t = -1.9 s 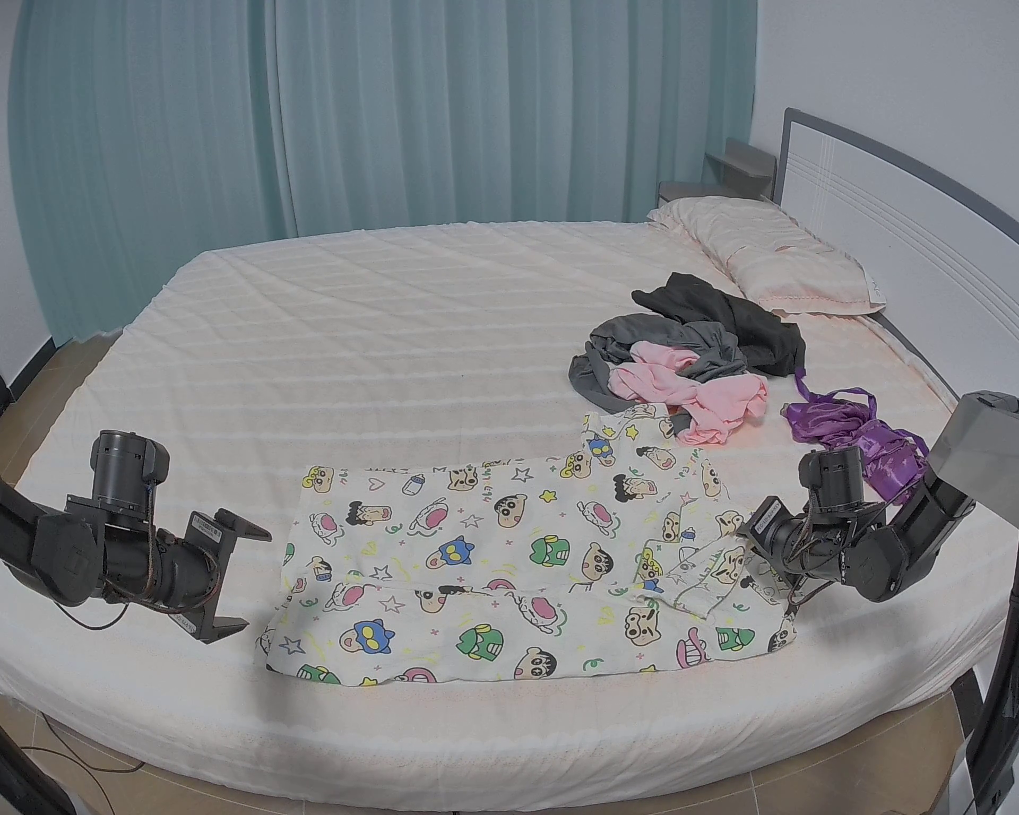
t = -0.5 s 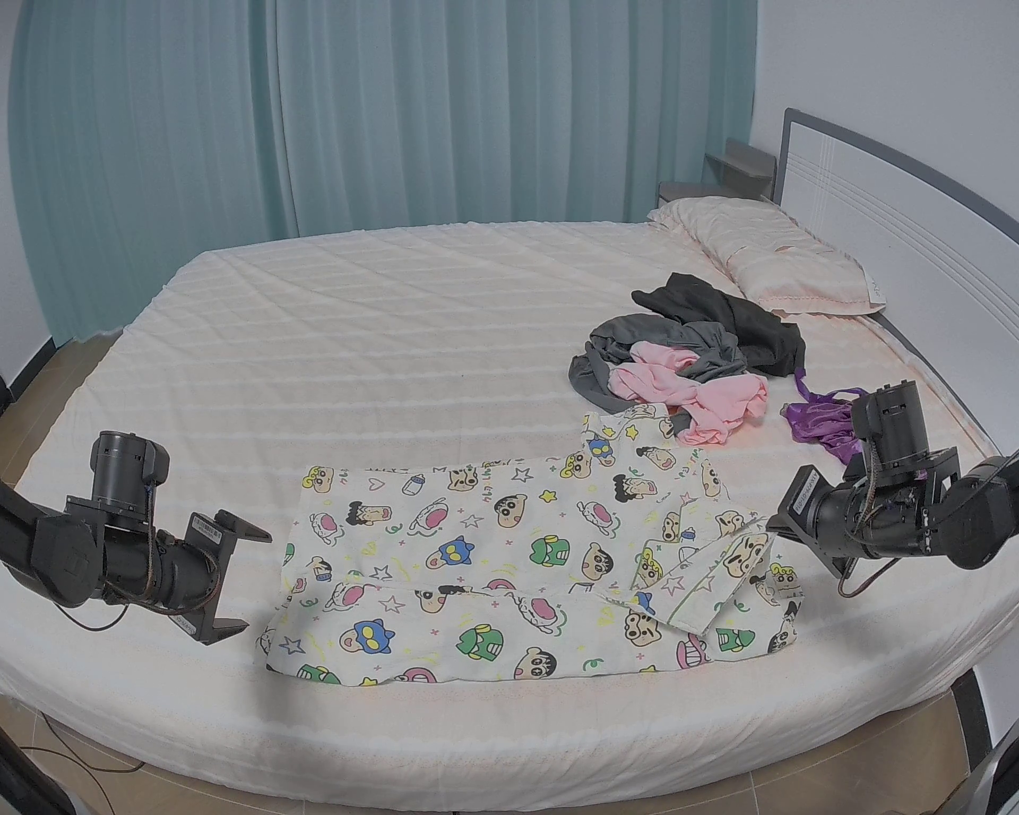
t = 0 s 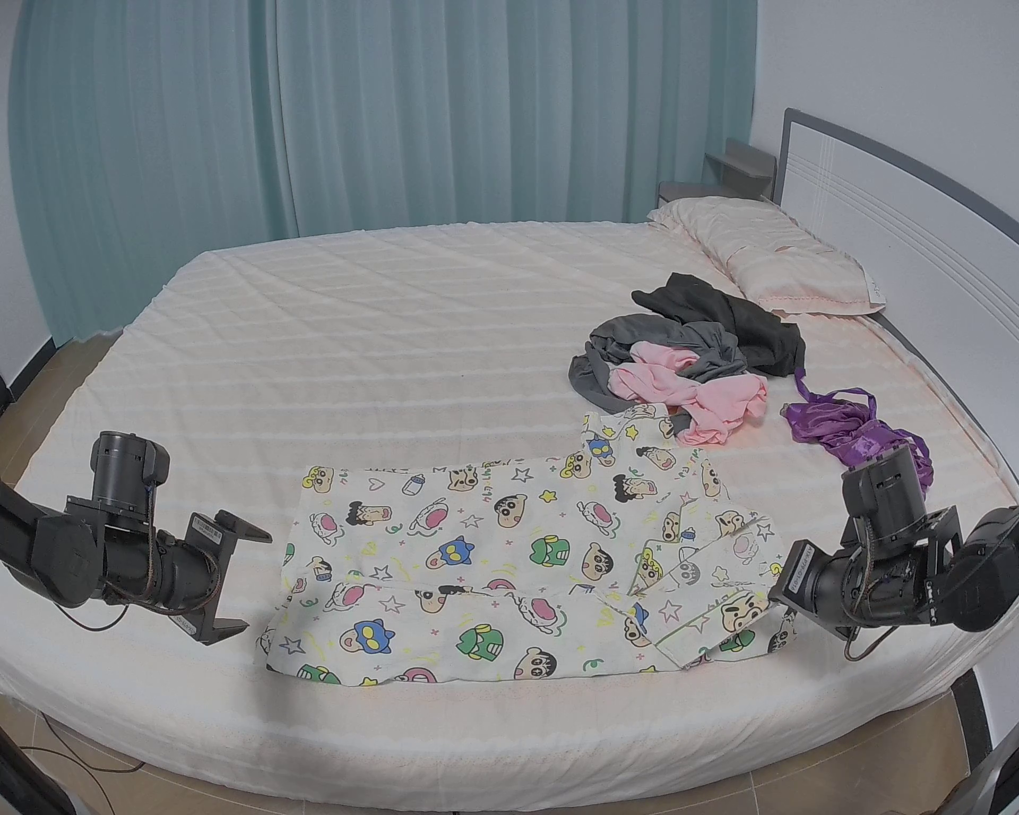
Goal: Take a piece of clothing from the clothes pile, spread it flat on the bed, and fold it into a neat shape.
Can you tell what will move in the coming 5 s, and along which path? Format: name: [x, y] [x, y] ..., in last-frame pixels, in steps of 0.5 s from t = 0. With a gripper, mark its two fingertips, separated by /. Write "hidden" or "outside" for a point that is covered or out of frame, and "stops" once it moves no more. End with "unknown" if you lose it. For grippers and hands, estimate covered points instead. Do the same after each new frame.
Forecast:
robot's left gripper: [245, 622]/[268, 540] [245, 624]/[269, 542] [246, 624]/[269, 542] [250, 628]/[275, 546] [255, 633]/[281, 552] [255, 633]/[281, 552] [257, 634]/[283, 553] [257, 635]/[283, 554] [267, 645]/[297, 565] [276, 655]/[309, 576] [276, 655]/[309, 577]
robot's right gripper: [773, 592]/[776, 594] [755, 622]/[803, 641] [693, 595]/[761, 625] [572, 587]/[645, 618] [548, 592]/[620, 618] [552, 572]/[622, 599] [594, 589]/[664, 616] [616, 588]/[682, 616] [714, 618]/[774, 637] [727, 600]/[783, 622] [716, 602]/[768, 622]

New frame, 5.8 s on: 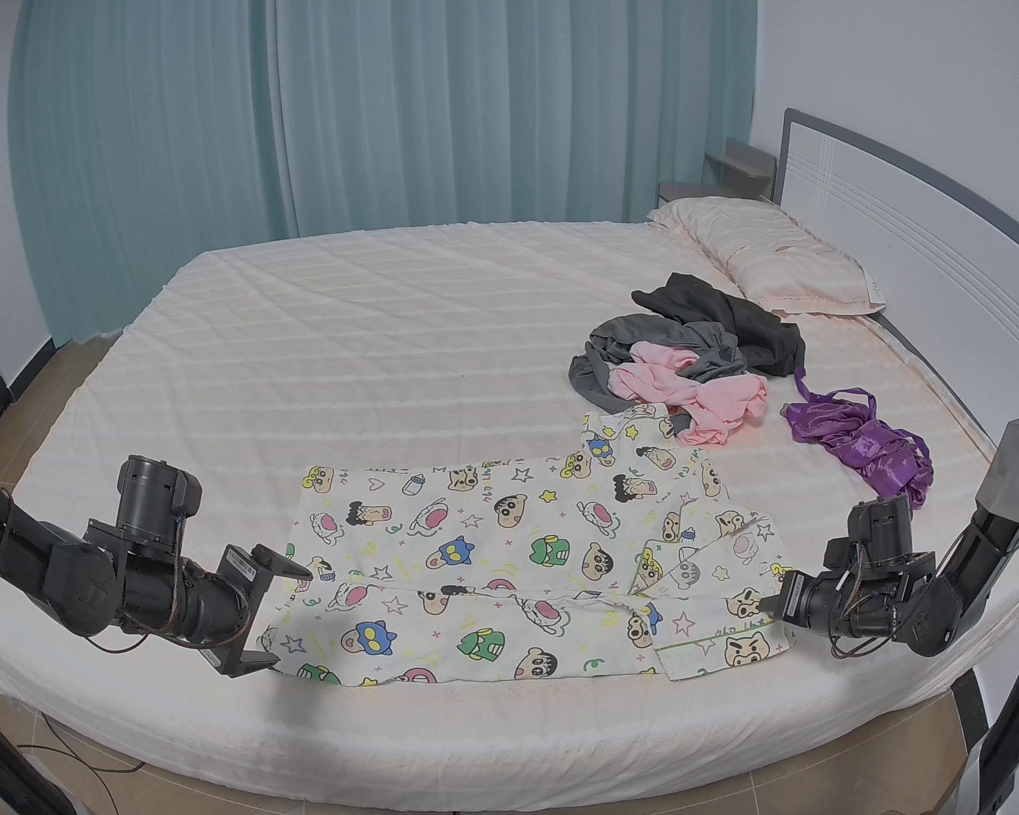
robot's left gripper: [277, 656]/[310, 578] [277, 658]/[311, 580] [274, 663]/[312, 589] [248, 624]/[299, 569] [237, 617]/[300, 598] [262, 635]/[310, 626] [278, 661]/[282, 661] [264, 680]/[268, 680] [232, 679]/[298, 677] [254, 633]/[318, 616] [294, 623]/[315, 617]
robot's right gripper: [761, 604]/[764, 605] [740, 573]/[792, 595] [680, 582]/[732, 614] [679, 578]/[727, 613] [688, 595]/[737, 625] [689, 603]/[738, 633] stops

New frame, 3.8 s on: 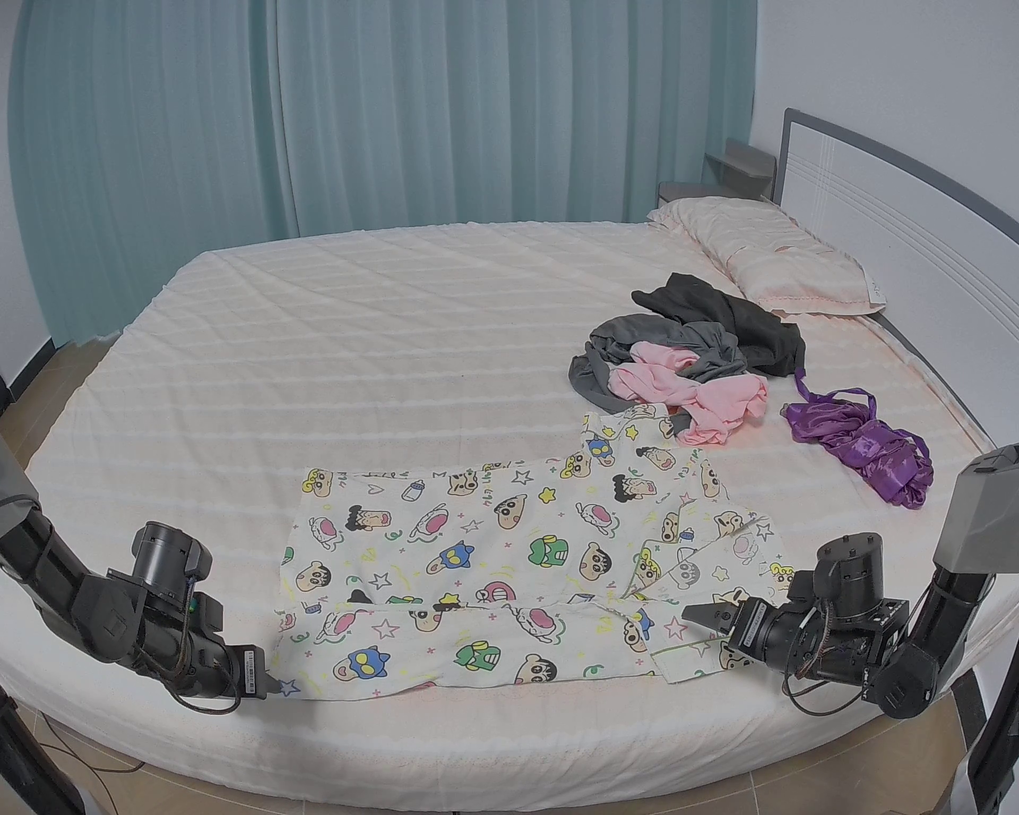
robot's left gripper: [254, 688]/[276, 688] [244, 642]/[309, 627] [272, 619]/[331, 602] [297, 624]/[301, 623] [295, 619]/[298, 619] [297, 616]/[301, 615] [295, 611]/[299, 610] [292, 605]/[295, 604] [293, 605]/[309, 597] [253, 595]/[306, 557] [239, 591]/[282, 541]
robot's right gripper: [687, 611]/[737, 639] [688, 611]/[737, 639] [688, 610]/[738, 639] [688, 611]/[738, 640] [707, 581]/[756, 602] [728, 585]/[772, 588] [726, 587]/[740, 588] [735, 568]/[738, 568] [727, 559]/[738, 561] [744, 528]/[783, 546] [776, 519]/[806, 555]

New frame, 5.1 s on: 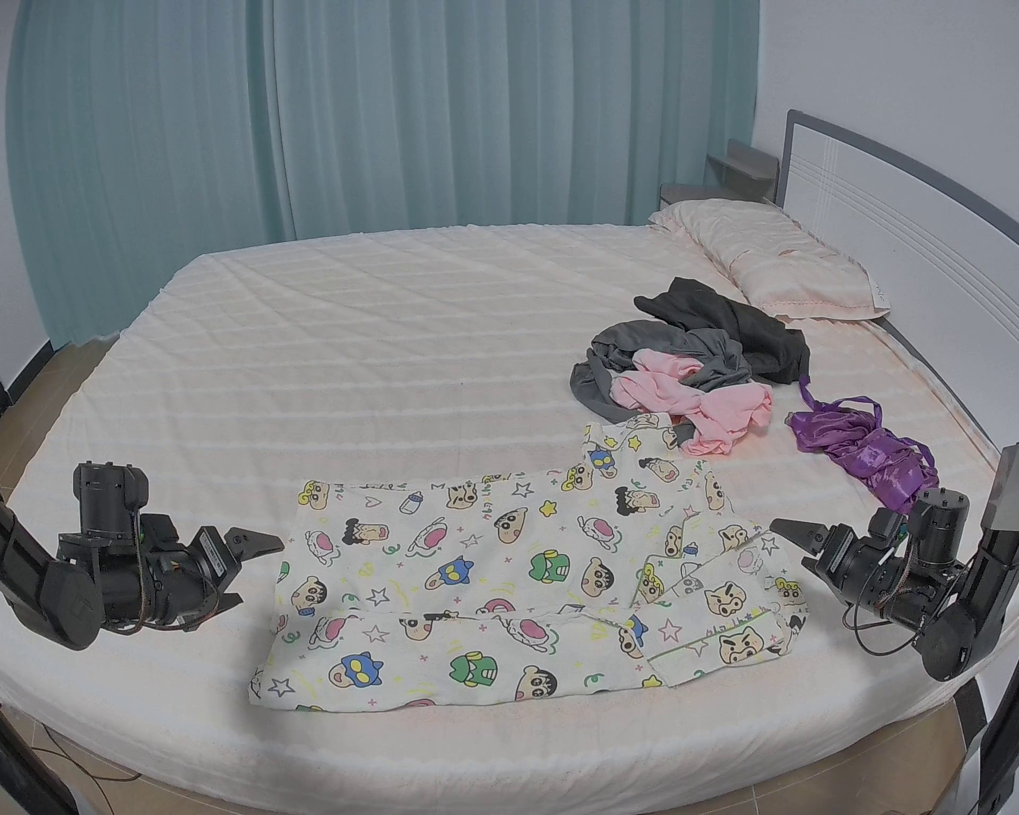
white cartoon-print shirt: [532, 583] [533, 595] [534, 608] stops
robot's left gripper: [238, 597]/[280, 546] [241, 613]/[280, 559] [250, 623]/[291, 570] [250, 571]/[292, 518] [263, 520]/[311, 484] [286, 518]/[334, 486] [300, 520]/[336, 497] [306, 510]/[309, 508] [295, 497]/[298, 495] stops
robot's right gripper: [775, 523]/[805, 559] [768, 533]/[798, 568] [765, 535]/[796, 569] [763, 535]/[794, 569] [757, 539]/[789, 571] [750, 541]/[783, 572] [748, 536]/[782, 567] [723, 487]/[760, 522] [678, 468]/[728, 487] [649, 455]/[701, 466] [666, 462]/[671, 463]

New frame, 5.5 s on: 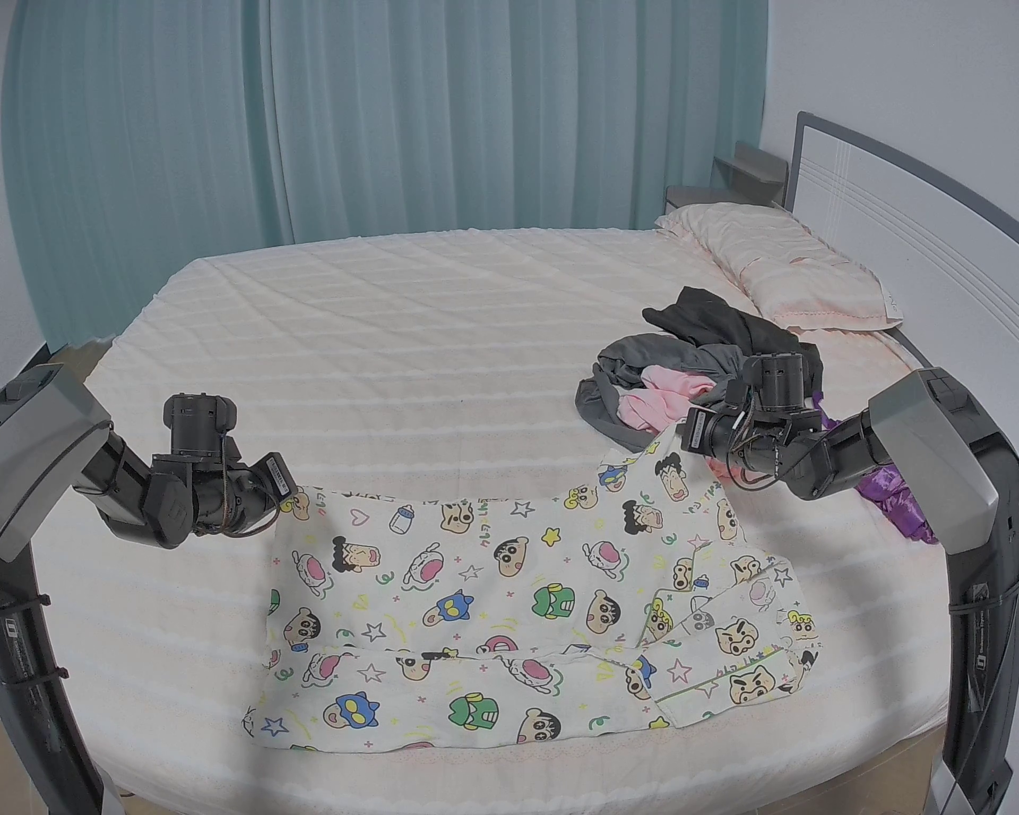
white cartoon-print shirt: [532, 611] [530, 611] [530, 611] [530, 612] [531, 612] [533, 608] [531, 603] [529, 604] [530, 614] [532, 625] [533, 638]
robot's left gripper: [288, 493]/[291, 491] [283, 492]/[286, 490] [284, 494]/[287, 492] [286, 496]/[288, 494] [285, 501]/[288, 499] [280, 491]/[283, 489] [275, 476]/[278, 474] [271, 484]/[273, 481] [269, 501]/[272, 499] [265, 521]/[267, 519] [268, 548]/[271, 546]
robot's right gripper: [680, 430]/[683, 430] [674, 425]/[708, 436] [677, 464]/[723, 471] [664, 485]/[708, 486] [692, 486]/[695, 486] [716, 471]/[718, 472] [721, 452]/[723, 452] [717, 453]/[719, 453] [726, 470]/[728, 471] [736, 501]/[738, 502] [741, 535]/[743, 535]

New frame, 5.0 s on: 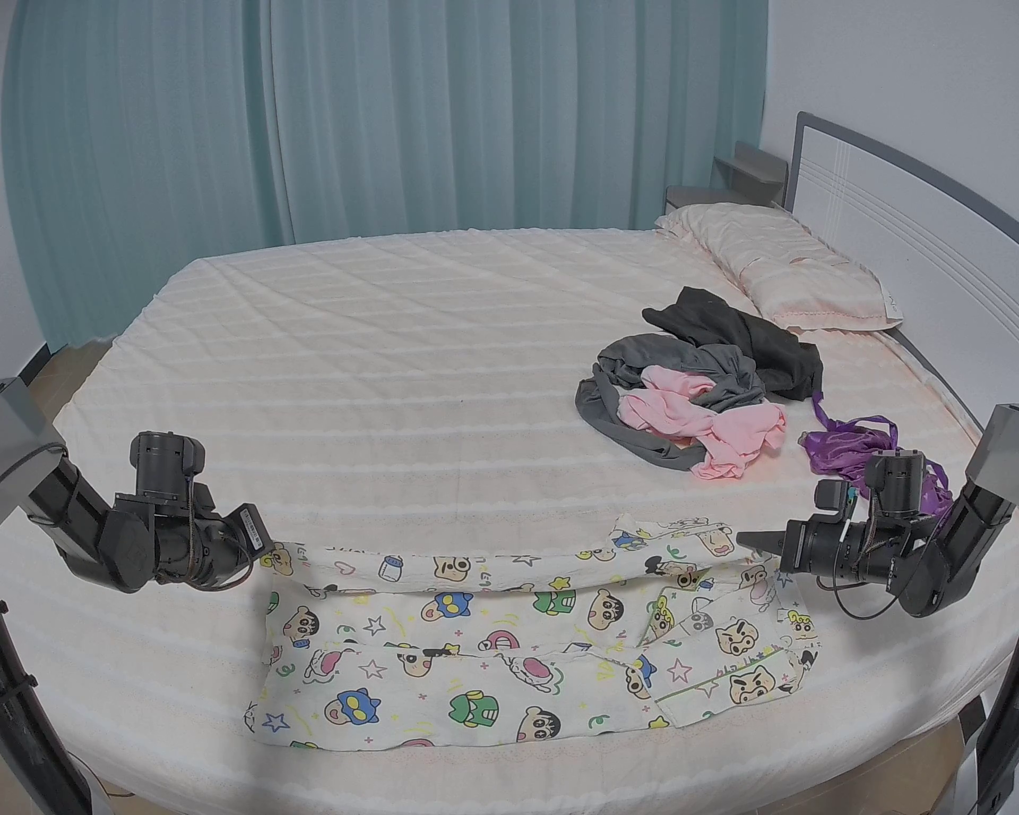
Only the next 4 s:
robot's left gripper: [268, 548]/[271, 546] [270, 586]/[273, 584] [273, 612]/[276, 610] [267, 629]/[282, 620] [231, 635]/[281, 602] [221, 609]/[254, 553] [221, 610]/[245, 543] [236, 620]/[266, 556] [305, 606]/[341, 537]
robot's right gripper: [741, 535]/[743, 535] [745, 579]/[747, 579] [750, 597]/[752, 597] [754, 613]/[763, 613] [773, 587]/[807, 589] [732, 544]/[771, 556] [681, 568]/[721, 591] [707, 558]/[742, 590] [706, 549]/[741, 582]

